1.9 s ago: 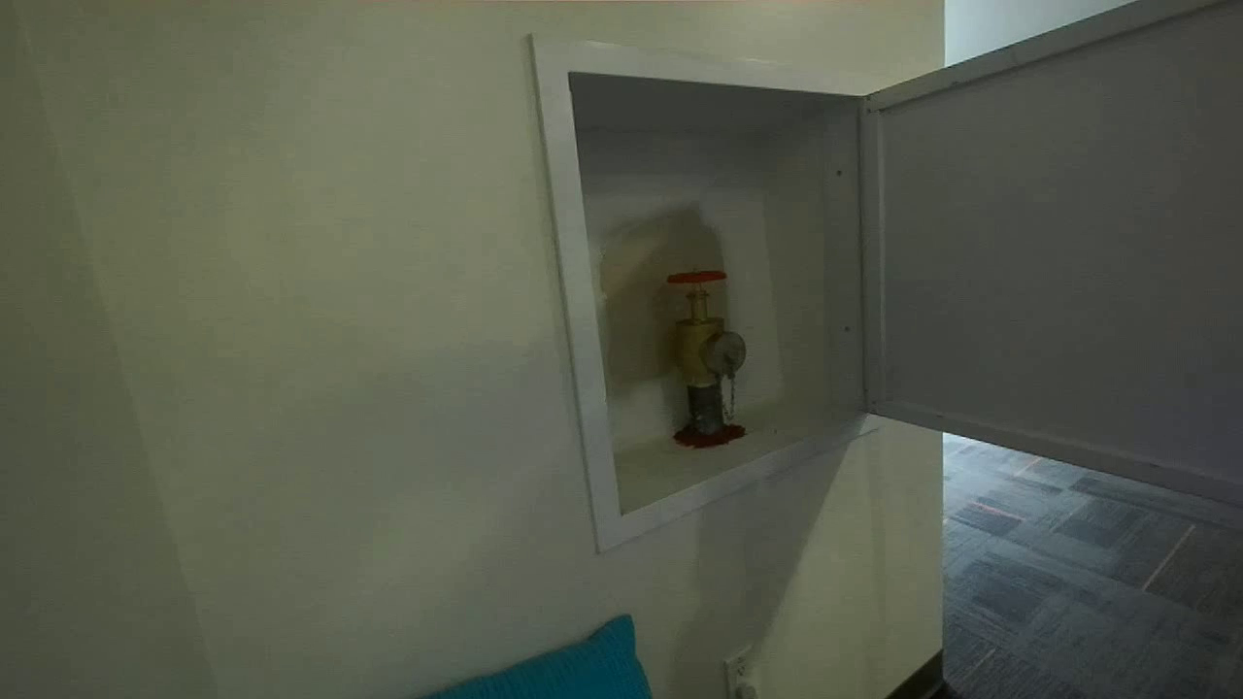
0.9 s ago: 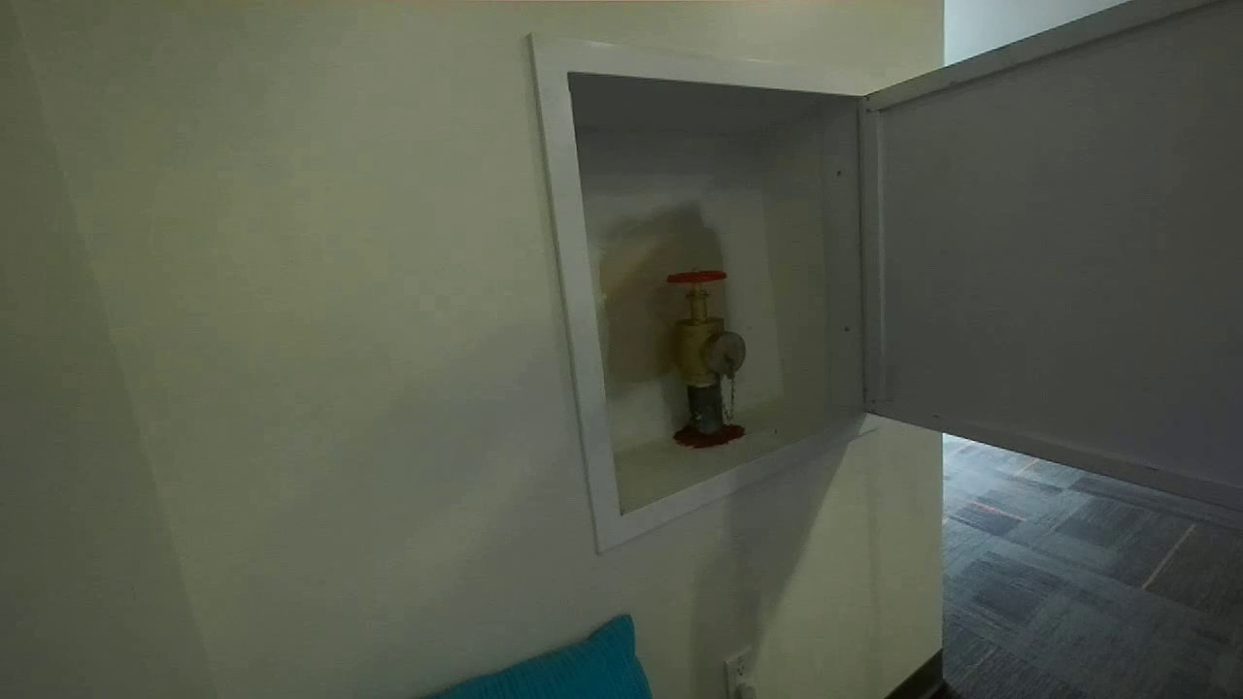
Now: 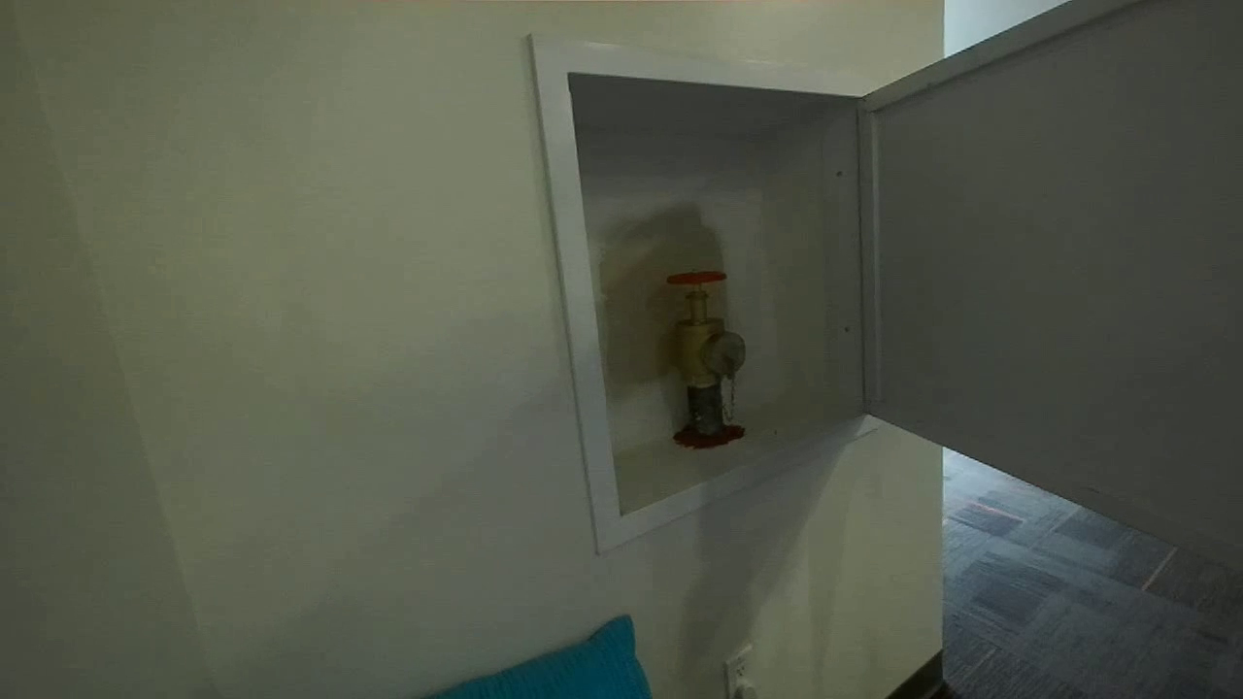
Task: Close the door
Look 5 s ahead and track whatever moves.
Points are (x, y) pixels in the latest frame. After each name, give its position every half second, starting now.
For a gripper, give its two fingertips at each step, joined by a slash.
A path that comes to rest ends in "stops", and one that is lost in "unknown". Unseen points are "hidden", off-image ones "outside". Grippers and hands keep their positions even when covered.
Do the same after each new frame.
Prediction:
white metal cabinet door: (1064, 260) (1035, 264) (994, 265) (981, 272) (913, 274) (860, 274) (809, 274) (776, 278) (759, 278) stops
gripper: outside (1159, 290)/(1159, 290) (1090, 299)/(1090, 299) (1069, 282)/(1069, 281) (955, 244)/(956, 243) (830, 255)/(830, 255) (756, 244)/(756, 244) (700, 265)/(700, 265) (673, 279)/(673, 280) (668, 286)/(667, 286) (666, 292)/(666, 292)

